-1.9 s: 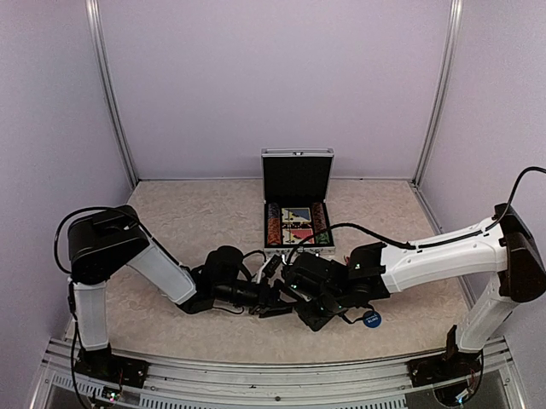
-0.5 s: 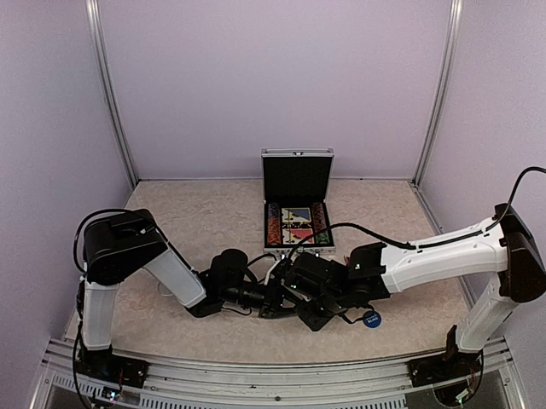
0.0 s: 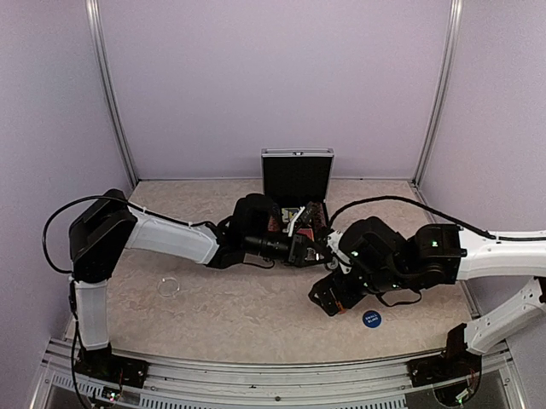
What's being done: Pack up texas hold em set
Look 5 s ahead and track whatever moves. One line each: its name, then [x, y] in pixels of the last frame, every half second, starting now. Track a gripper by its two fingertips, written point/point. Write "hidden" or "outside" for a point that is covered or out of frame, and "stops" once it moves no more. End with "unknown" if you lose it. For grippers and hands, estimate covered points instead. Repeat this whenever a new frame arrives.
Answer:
green poker chip: [331, 264] [339, 213] [322, 229] [319, 235] [320, 237] hidden hidden hidden [323, 233] stops
robot's left gripper: [331, 259]/[331, 259] [341, 210]/[341, 210] [326, 228]/[326, 228] [323, 237]/[323, 237] [327, 241]/[327, 241] [328, 241]/[328, 241] [330, 242]/[330, 242] [330, 235]/[330, 235] stops
robot's right gripper: [311, 296]/[342, 274] [339, 288]/[372, 274] [353, 278]/[387, 269] [349, 283]/[383, 273] stops

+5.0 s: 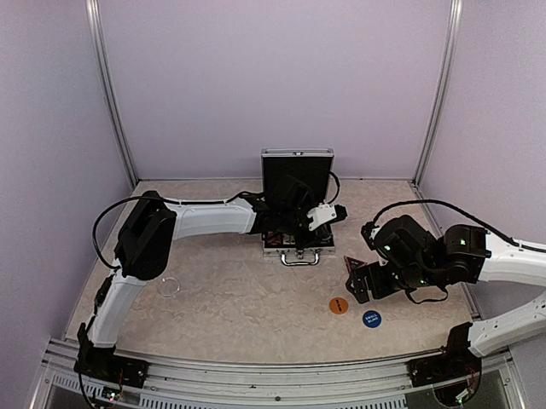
clear round dealer button: [169, 287] [169, 287] [169, 287] [169, 287] [169, 287] [169, 287] [169, 287] [169, 287] [169, 287] [172, 289] [195, 260]
robot's left gripper: [328, 236]/[328, 236] [327, 238]/[327, 238] [326, 239]/[326, 240] [323, 230]/[328, 245] [271, 195]/[299, 214] [184, 272]/[219, 278] [155, 281]/[186, 271] [155, 290]/[186, 280] [158, 287]/[180, 281] [162, 287]/[181, 283] [184, 260]/[203, 256]
robot's right gripper: [348, 285]/[382, 273] [348, 284]/[382, 273] [348, 284]/[381, 273] [348, 284]/[381, 273] [339, 284]/[373, 271] [329, 275]/[361, 261] [334, 274]/[366, 260] [337, 276]/[368, 262] [337, 276]/[368, 262] [341, 274]/[373, 261] [343, 274]/[375, 261]

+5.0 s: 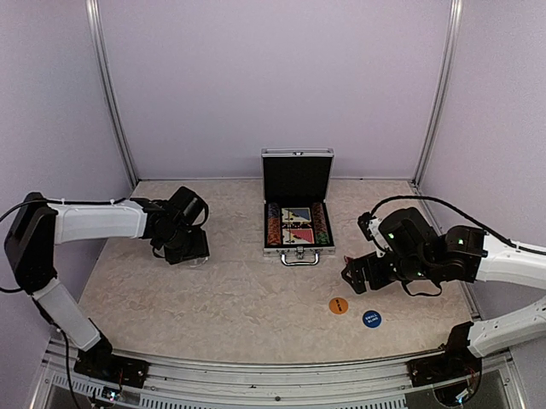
clear round dealer button: [197, 257] [261, 204] [284, 211] [289, 214] [289, 213] hidden hidden hidden hidden hidden hidden
robot's left gripper: [187, 257]/[206, 252] [252, 203]/[271, 198] [276, 213]/[292, 208] [280, 213]/[297, 207] [278, 210]/[298, 202] [280, 212]/[302, 203] [285, 225]/[307, 219] [297, 225]/[309, 222] [305, 226]/[314, 223] [298, 219]/[307, 216] [297, 217]/[307, 213]
robot's right gripper: [344, 274]/[376, 261] [347, 273]/[379, 261] [351, 273]/[384, 262] [351, 275]/[383, 264] [350, 276]/[382, 265] [349, 275]/[382, 264] [349, 276]/[382, 265] [350, 275]/[382, 264] [351, 275]/[384, 264] [351, 274]/[384, 264] [348, 281]/[382, 271]

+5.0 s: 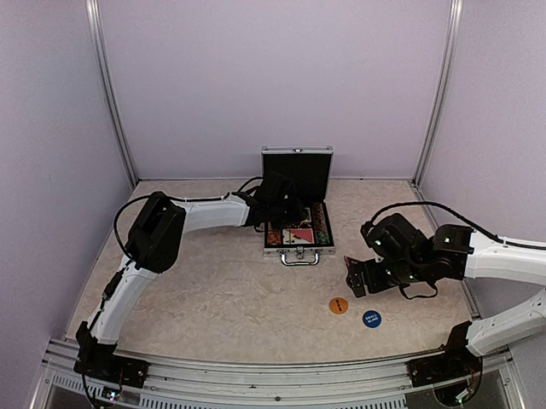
robot's left gripper: [297, 217]/[307, 213] [296, 225]/[311, 219] [286, 228]/[312, 218] [261, 249]/[289, 240] [245, 246]/[273, 237] stops
robot's right gripper: [348, 280]/[382, 271] [352, 274]/[386, 269] [344, 268]/[377, 263] [342, 274]/[371, 261] [344, 277]/[370, 261] [345, 274]/[370, 262] [347, 272]/[367, 263] [348, 270]/[366, 263] [351, 271]/[369, 265] [350, 245]/[369, 240] [333, 226]/[352, 222]

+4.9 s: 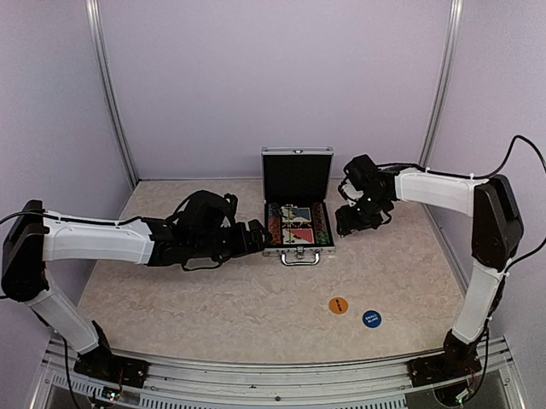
robot's left gripper: [244, 246]/[271, 237] [238, 251]/[266, 242] [227, 252]/[254, 242] [224, 252]/[250, 241] [223, 251]/[250, 240] [221, 252]/[248, 242] [218, 258]/[245, 248] [216, 259]/[244, 249] stops
robot's right gripper: [339, 231]/[358, 226] [313, 215]/[332, 211] [298, 220]/[317, 217] [295, 216]/[318, 213] [298, 223]/[322, 216] [298, 216]/[319, 199] [290, 210]/[312, 196] [295, 210]/[318, 198] [304, 211]/[327, 200] [308, 214]/[331, 203] [297, 222]/[320, 209]

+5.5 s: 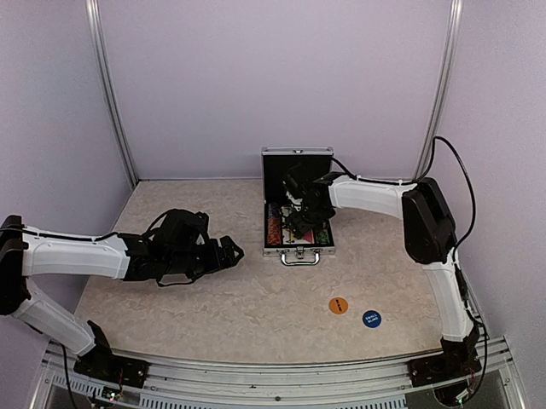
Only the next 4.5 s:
robot's right gripper: [297, 229]/[319, 215] [299, 228]/[321, 214] [301, 223]/[324, 209] [301, 219]/[324, 205] [301, 216]/[323, 202] [303, 216]/[327, 202] [312, 242]/[342, 227] [322, 307]/[352, 290] [322, 313]/[351, 298] [322, 312]/[345, 302]

